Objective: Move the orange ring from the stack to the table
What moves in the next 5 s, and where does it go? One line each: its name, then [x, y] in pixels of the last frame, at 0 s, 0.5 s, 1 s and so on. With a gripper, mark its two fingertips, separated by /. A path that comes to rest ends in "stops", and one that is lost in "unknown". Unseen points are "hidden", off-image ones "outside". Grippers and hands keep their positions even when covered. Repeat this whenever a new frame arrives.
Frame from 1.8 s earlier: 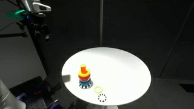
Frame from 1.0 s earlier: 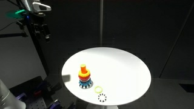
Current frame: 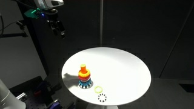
gripper: [64, 38]/[58, 36] [77, 42]/[71, 39] [83, 46]/[78, 42] [85, 50]/[80, 45] [85, 60]/[81, 53] [85, 66]/[81, 58] [85, 67]/[81, 58] [86, 67]/[82, 58] [89, 68]/[86, 58] [90, 71]/[87, 60] [90, 75]/[87, 64]

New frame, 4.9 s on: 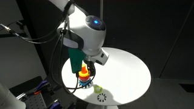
gripper: [90, 74]/[87, 63] [89, 78]/[86, 66] [90, 81]/[87, 69] [89, 82]/[86, 69] [87, 82]/[85, 70] [87, 82]/[84, 71] [86, 85]/[84, 73] stops

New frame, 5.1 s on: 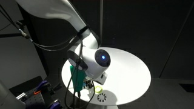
orange ring: hidden hidden hidden [84, 73] [83, 70] [82, 65] [82, 59] [81, 56] [80, 57] [81, 61] [85, 70]
gripper: [86, 86]/[84, 74] [85, 79]/[84, 74] [85, 78]/[84, 75] [85, 77]/[84, 75] [84, 73]/[83, 71] [84, 68]/[83, 66] [85, 62]/[84, 59] [84, 58]/[83, 56] [83, 59]/[82, 57] [84, 63]/[83, 61] [86, 65]/[83, 61]

